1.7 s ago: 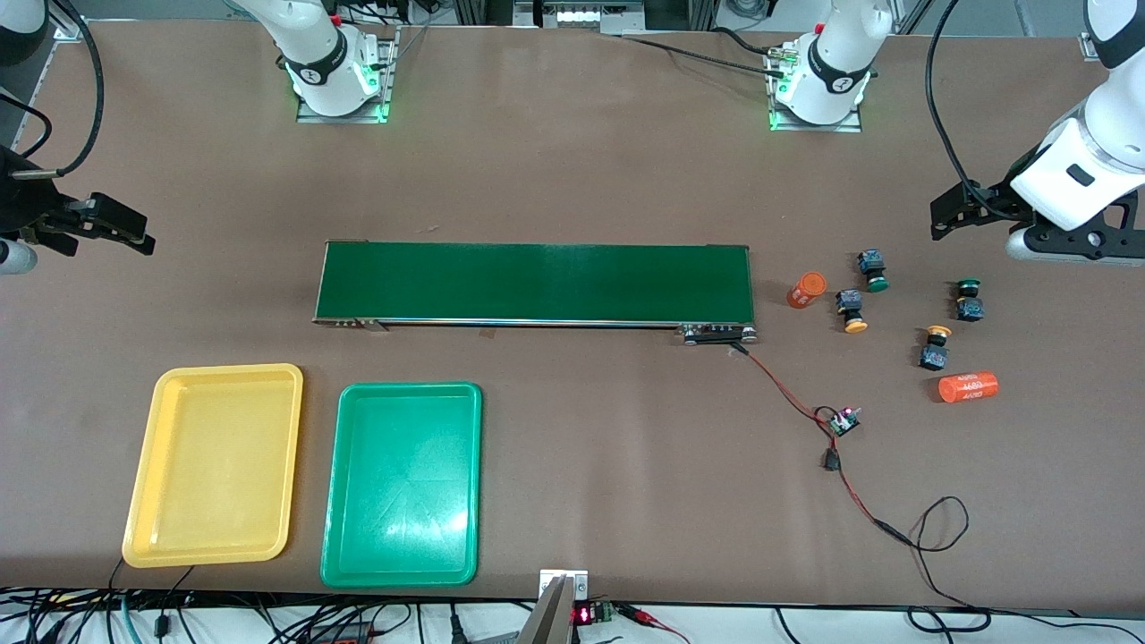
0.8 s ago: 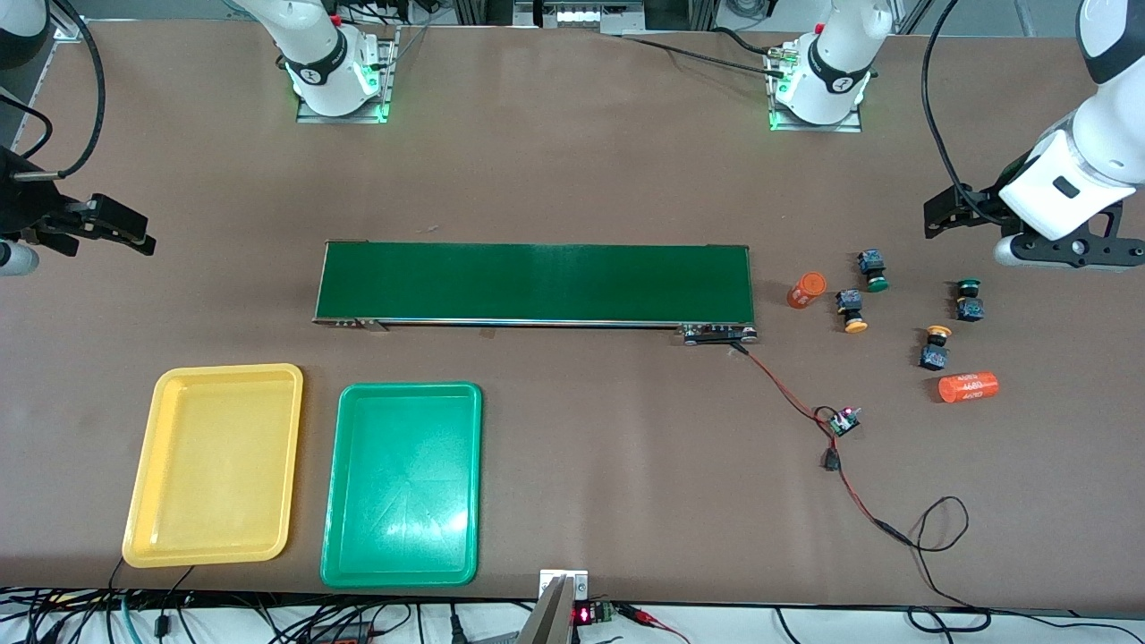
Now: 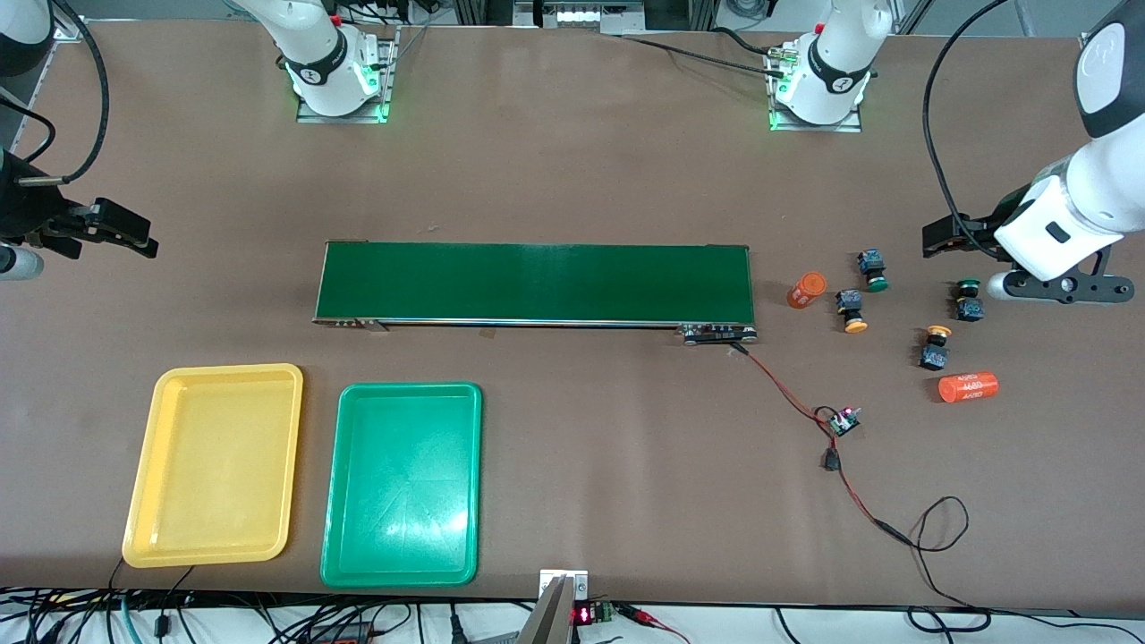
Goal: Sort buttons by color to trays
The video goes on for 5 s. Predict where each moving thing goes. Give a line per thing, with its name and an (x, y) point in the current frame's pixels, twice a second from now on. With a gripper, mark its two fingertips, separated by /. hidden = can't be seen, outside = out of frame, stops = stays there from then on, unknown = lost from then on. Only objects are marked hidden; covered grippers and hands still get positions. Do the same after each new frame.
orange cylinder: (968, 386) (968, 386) (968, 386) (968, 386) (968, 386) (968, 389) (965, 391) (892, 366) (819, 340) (740, 310) (698, 284)
robot's left gripper: (926, 251)/(994, 256) (963, 274)/(1025, 300) (984, 330)/(1026, 375) (995, 359)/(1022, 407) (981, 365)/(1006, 411) (974, 373)/(996, 418) (965, 382)/(977, 408) (961, 389)/(970, 414) (884, 348)/(886, 376) (744, 297)/(741, 324) (709, 275)/(705, 300)
robot's right gripper: (82, 252)/(152, 252) (83, 255)/(152, 255) (84, 258)/(153, 258) (99, 265)/(167, 265) (110, 274)/(176, 273) (114, 283)/(180, 282) stops

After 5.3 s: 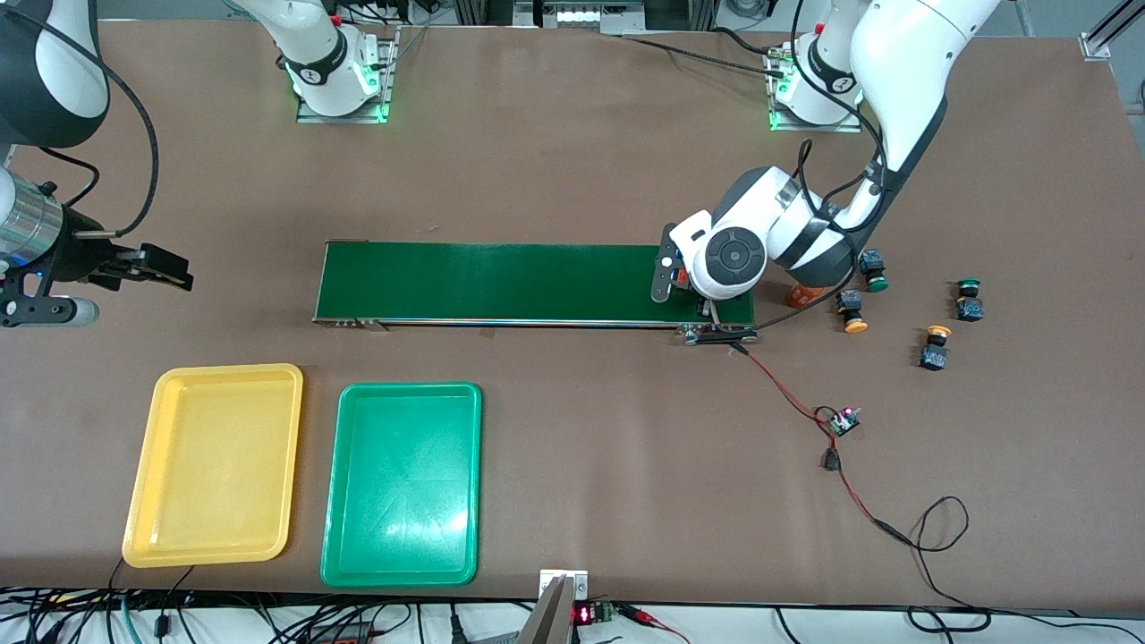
orange cylinder: (696, 277) (694, 274) (690, 272) (683, 271) (675, 271) (667, 270) (660, 270) (652, 270) (644, 270) (637, 270) (629, 270)
yellow push button: (852, 311) (852, 311) (852, 311) (852, 311) (852, 311) (852, 311) (852, 311) (857, 312) (875, 315) (863, 312) (776, 291)
robot's left gripper: (708, 269)/(703, 293) (708, 255)/(700, 296) (767, 243)/(776, 299) (813, 280)/(860, 317) (841, 347)/(894, 363) (869, 335)/(915, 343) (838, 316)/(882, 321) (832, 300)/(866, 305) (842, 297)/(861, 300) (843, 294)/(864, 300) (763, 272)/(784, 279)
robot's right gripper: (121, 284)/(187, 284) (121, 284)/(187, 284) (122, 284)/(188, 284) (123, 284)/(188, 284) (123, 284)/(189, 284) (124, 284)/(189, 284) (118, 287)/(185, 288) (99, 278)/(167, 280) stops

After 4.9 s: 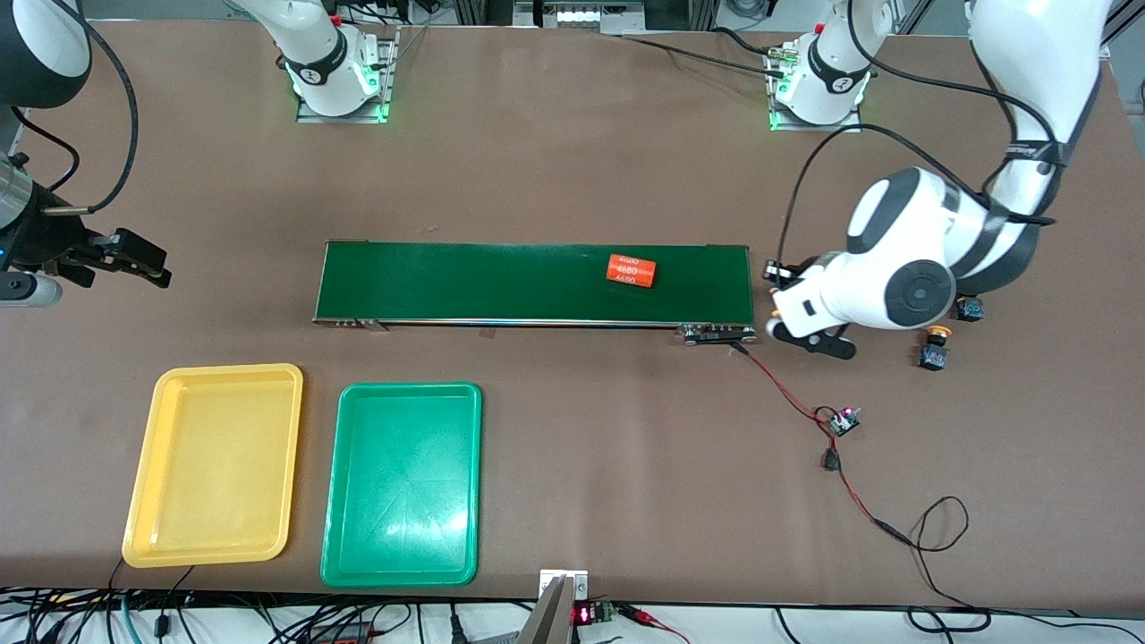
orange cylinder: (630, 270) (623, 270) (616, 270) (608, 270) (602, 270) (595, 270) (587, 270) (579, 270) (572, 270) (564, 270) (558, 270)
yellow push button: (785, 293) (729, 276) (713, 275) (707, 274) (706, 276) (701, 279) (693, 279) (686, 279) (679, 279) (672, 279) (664, 279)
robot's left gripper: (772, 275)/(793, 282) (722, 265)/(742, 272) (710, 261)/(730, 267) (705, 260)/(726, 267) (703, 257)/(749, 271) (791, 265)/(846, 274) (909, 310)/(969, 309) (922, 321)/(980, 321) (939, 331)/(995, 337) (934, 332)/(984, 340) (920, 332)/(968, 341)
robot's right gripper: (94, 281)/(164, 282) (94, 281)/(164, 282) (92, 281)/(162, 282) (90, 282)/(160, 284) (91, 284)/(160, 285) (91, 284)/(160, 285) (98, 286)/(166, 287) (113, 292)/(179, 293) stops

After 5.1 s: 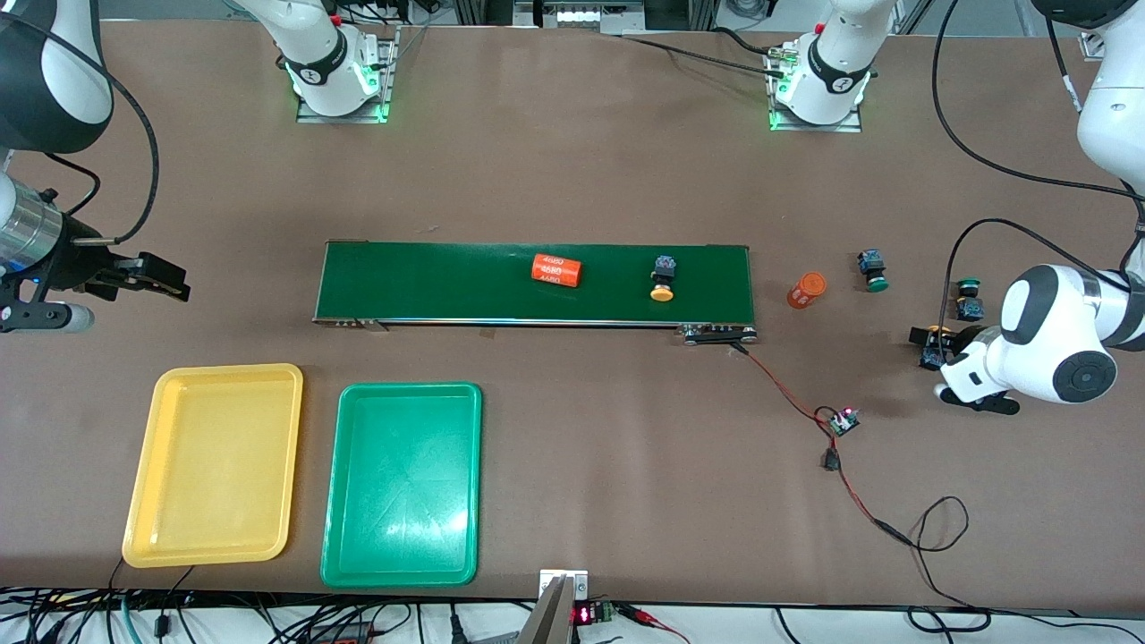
orange cylinder: (556, 270) (549, 270) (541, 270) (534, 270) (526, 270) (518, 270) (511, 270) (505, 270) (498, 270) (491, 268) (484, 268)
yellow push button: (662, 279) (655, 279) (648, 279) (641, 279) (633, 279) (625, 279) (617, 279) (611, 279) (604, 279) (598, 279) (591, 279)
yellow push button: (934, 347) (934, 347) (934, 347) (929, 341) (869, 314) (788, 290) (731, 277) (713, 276) (711, 277) (705, 276) (699, 276)
robot's left gripper: (916, 333)/(963, 342) (917, 344)/(951, 350) (920, 347)/(940, 351) (923, 338)/(946, 344) (855, 310)/(877, 317) (777, 288)/(799, 295) (713, 277)/(734, 282) (699, 273)/(721, 278) (702, 274)/(725, 279) (703, 276)/(750, 284) (788, 296)/(839, 297)

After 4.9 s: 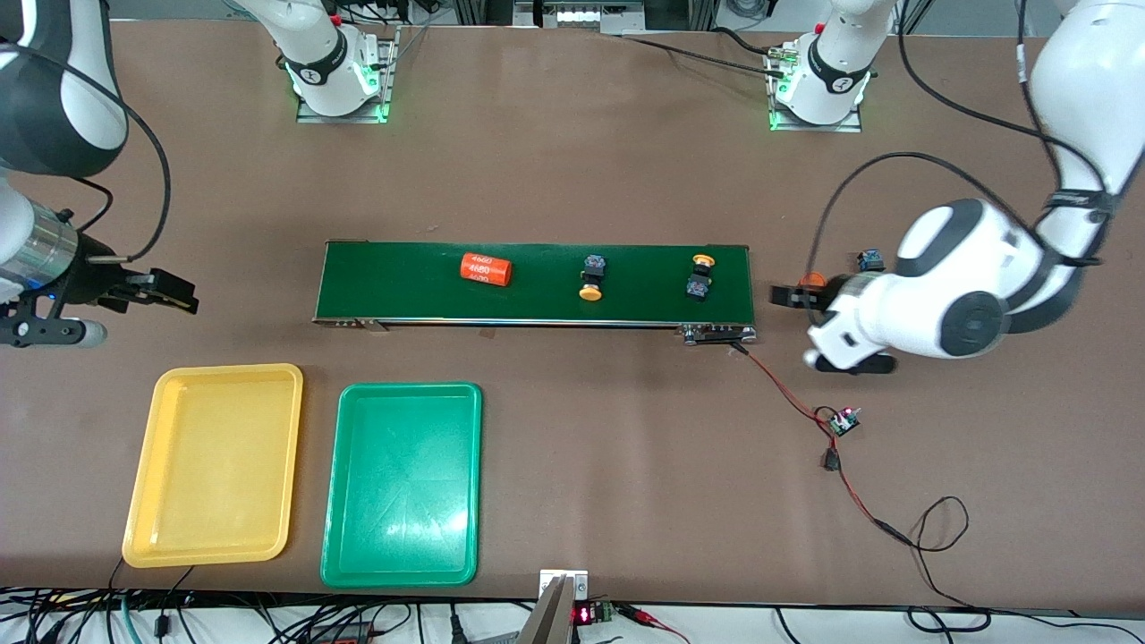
orange cylinder: (485, 268) (479, 268) (472, 268) (466, 268) (459, 268) (453, 268) hidden (433, 268) (429, 268) (422, 268) (415, 268)
yellow push button: (592, 279) (585, 279) (578, 278) (571, 277) (565, 277) (558, 277) (551, 277) (543, 277) (537, 277) (530, 277) (523, 277)
yellow push button: (699, 276) (694, 276) (687, 276) (680, 276) (674, 276) (666, 276) (659, 276) (652, 276) (644, 276) (637, 276) (630, 276)
orange cylinder: (807, 290) (807, 290) (807, 290) (807, 290) (807, 290) (810, 292) (824, 301) (821, 311) (812, 312) (792, 300) (748, 278)
robot's left gripper: (772, 290)/(822, 293) (832, 315)/(886, 316) (855, 317)/(909, 318) (830, 306)/(877, 308) (788, 292)/(829, 291) (790, 282)/(822, 283) (815, 292)/(838, 294) (818, 305)/(843, 307) (801, 304)/(826, 307) (803, 294)/(829, 296) (740, 268)/(767, 267)
robot's right gripper: (128, 306)/(192, 307) (145, 313)/(207, 314) (159, 313)/(215, 316) (194, 315)/(250, 315) (267, 315)/(322, 307) (361, 308)/(411, 297) (451, 296)/(502, 291) (489, 290)/(538, 291) (490, 285)/(539, 286) (494, 280)/(542, 284) (488, 272)/(534, 281)

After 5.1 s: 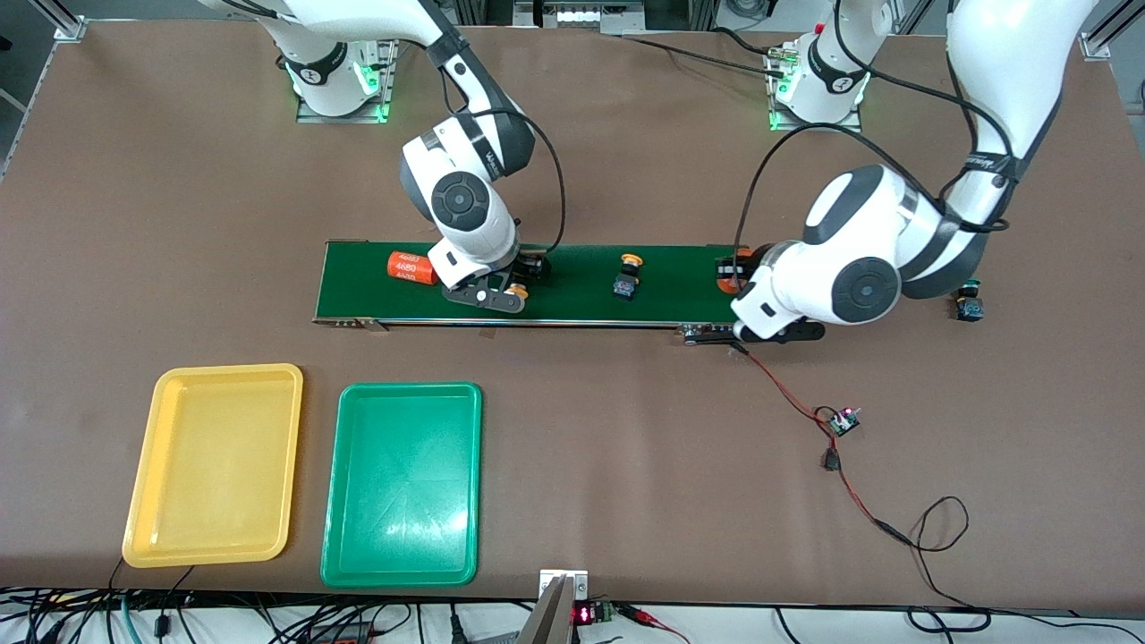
orange cylinder: (413, 268) (405, 267) (399, 267) hidden (385, 267) (377, 267) (371, 267) (364, 267) (357, 267) (351, 267) (345, 267)
yellow push button: (521, 277) (515, 275) (503, 277) (427, 323) (290, 362) (245, 362) (222, 375) (216, 397) stops
yellow push button: (628, 276) (620, 276) (613, 276) (606, 276) (598, 276) (592, 276) (584, 276) (578, 276) (570, 276) (564, 276) (560, 276)
orange cylinder: (735, 272) (709, 276) (699, 279) (692, 277) (685, 277) (678, 277) (671, 277) (665, 277) (658, 277) (651, 277) (646, 277)
green push button: hidden hidden hidden hidden (873, 270) (873, 270) (873, 270) (872, 270) (869, 273) (892, 282) (918, 293)
robot's left gripper: (724, 263)/(752, 263) (697, 267)/(724, 267) (690, 270)/(739, 270) (756, 286)/(809, 279) (848, 294)/(899, 288) (846, 275)/(893, 269) (860, 257)/(905, 254) (850, 264)/(892, 264) (854, 264)/(874, 265) (881, 272)/(900, 273) (902, 285)/(925, 288)
robot's right gripper: (487, 268)/(533, 276) (492, 263)/(532, 270) (495, 273)/(515, 277) (422, 316)/(443, 319) (291, 361)/(313, 357) (240, 370)/(258, 356) (211, 387)/(219, 367) (208, 411)/(214, 391) (203, 421)/(218, 378) (197, 395)/(226, 347) (251, 371)/(288, 329)

